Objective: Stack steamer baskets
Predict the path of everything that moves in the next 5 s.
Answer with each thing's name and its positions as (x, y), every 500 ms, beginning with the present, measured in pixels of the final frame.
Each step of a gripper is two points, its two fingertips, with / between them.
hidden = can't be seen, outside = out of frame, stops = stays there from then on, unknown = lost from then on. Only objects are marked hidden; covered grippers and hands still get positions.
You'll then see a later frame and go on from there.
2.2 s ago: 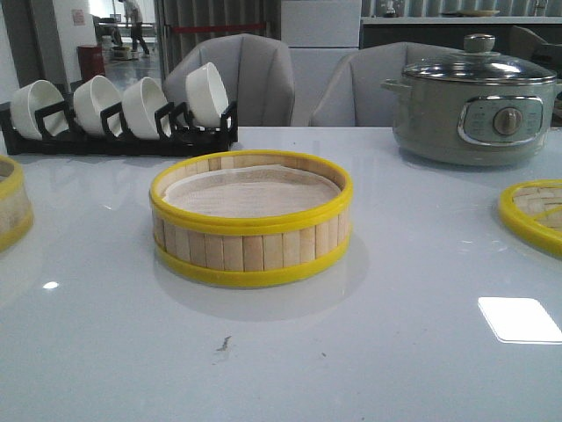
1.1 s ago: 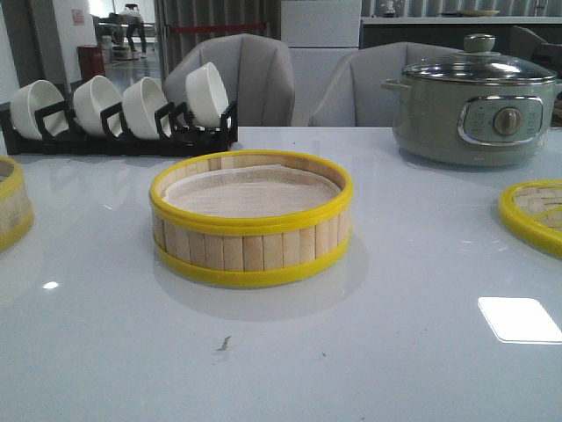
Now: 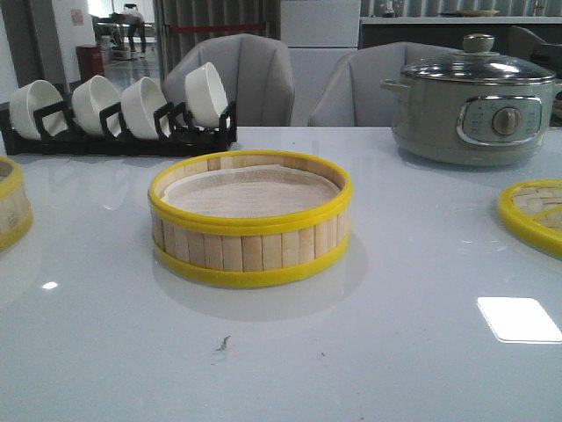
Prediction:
robot's left gripper: outside outside outside outside outside outside outside outside outside outside outside/(18, 168)

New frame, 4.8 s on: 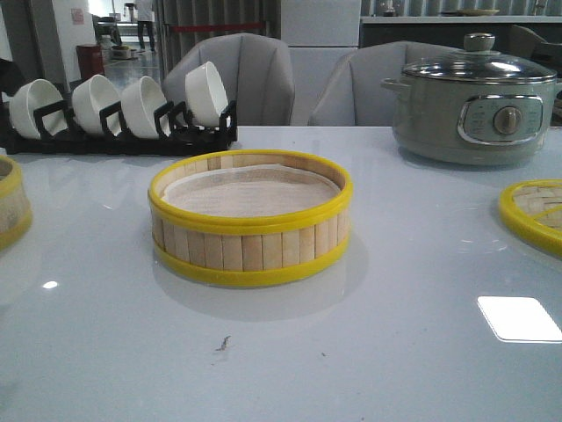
bamboo steamer basket with yellow rims: (12, 202) (12, 202) (12, 202) (62, 155) (112, 107) (179, 101) (244, 149) (246, 162) (247, 165) stops
robot's left gripper: outside outside/(18, 182) outside/(35, 227) (7, 230)/(22, 230) (101, 108)/(114, 110) (279, 97)/(292, 100) (334, 162)/(347, 166) (340, 172)/(353, 176) (337, 175)/(352, 180) (334, 154)/(366, 162) (364, 24)/(381, 24)

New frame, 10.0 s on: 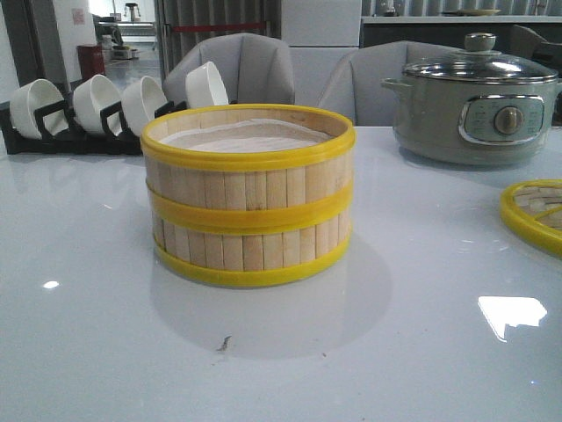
woven steamer lid with yellow rim: (537, 215) (537, 215) (537, 214) (537, 214) (537, 214) (527, 153) (424, 88) (276, 66) (258, 106) (249, 122) (249, 122)
robot's right gripper: outside outside outside outside outside outside outside outside (261, 34)/(282, 33) (252, 51)/(273, 50) (251, 49)/(273, 49)

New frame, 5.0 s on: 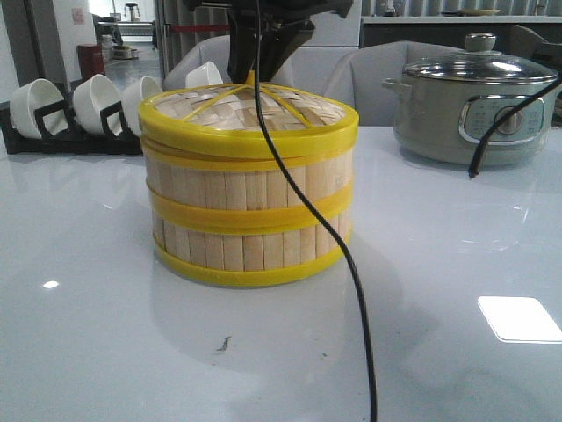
robot's right gripper: (251, 49)/(273, 49) (238, 45)/(275, 45) outside outside outside outside outside outside stops

